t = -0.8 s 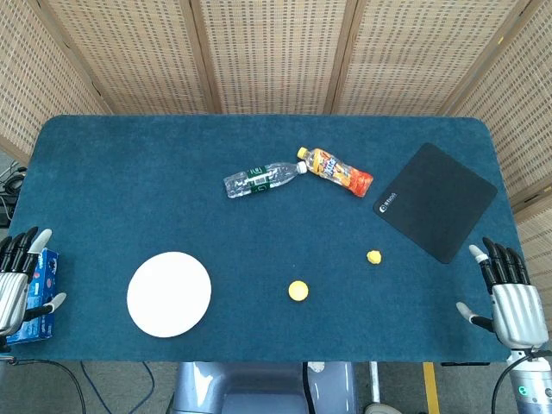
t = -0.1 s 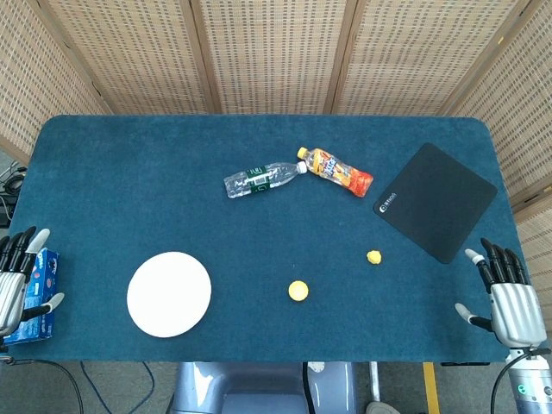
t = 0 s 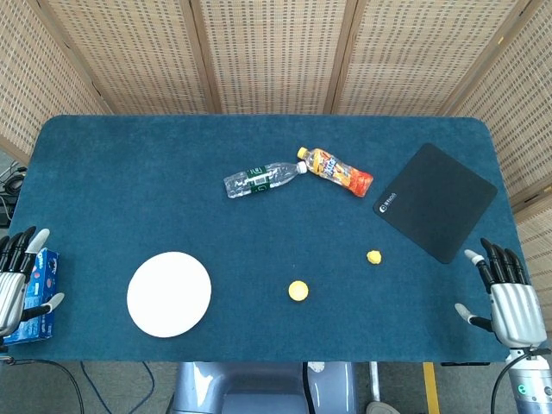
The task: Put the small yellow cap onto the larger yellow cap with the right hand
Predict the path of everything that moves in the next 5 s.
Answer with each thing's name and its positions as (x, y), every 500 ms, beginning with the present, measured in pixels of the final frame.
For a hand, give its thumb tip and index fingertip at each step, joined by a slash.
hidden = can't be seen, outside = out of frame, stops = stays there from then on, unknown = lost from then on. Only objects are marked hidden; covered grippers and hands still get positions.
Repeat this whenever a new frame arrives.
left robot hand: (63, 295)/(47, 230) (63, 296)/(47, 231) (61, 294)/(46, 230) (64, 294)/(49, 230) (66, 295)/(53, 231) (67, 295)/(56, 232) stops
right robot hand: (456, 305)/(466, 252) (448, 304)/(453, 262) (402, 286)/(400, 248) (376, 271)/(374, 239) (370, 269)/(368, 241) (373, 272)/(371, 246) (373, 272)/(371, 249) (372, 271)/(371, 252) (374, 271)/(374, 254) (379, 268)/(379, 253) (379, 265)/(378, 249)

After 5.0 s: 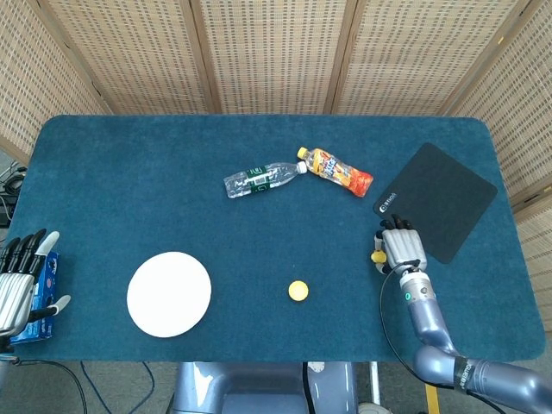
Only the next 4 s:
small yellow cap: (379, 257) (348, 267) (323, 281) (307, 291) (304, 293) (303, 290) (299, 291) stops
right robot hand: (379, 265)/(378, 249) (348, 276)/(347, 260) (324, 290)/(321, 273) (309, 300)/(305, 282) (306, 301)/(302, 285) (305, 299)/(302, 282) (301, 301)/(296, 278) (325, 291)/(321, 249) (350, 280)/(347, 222)

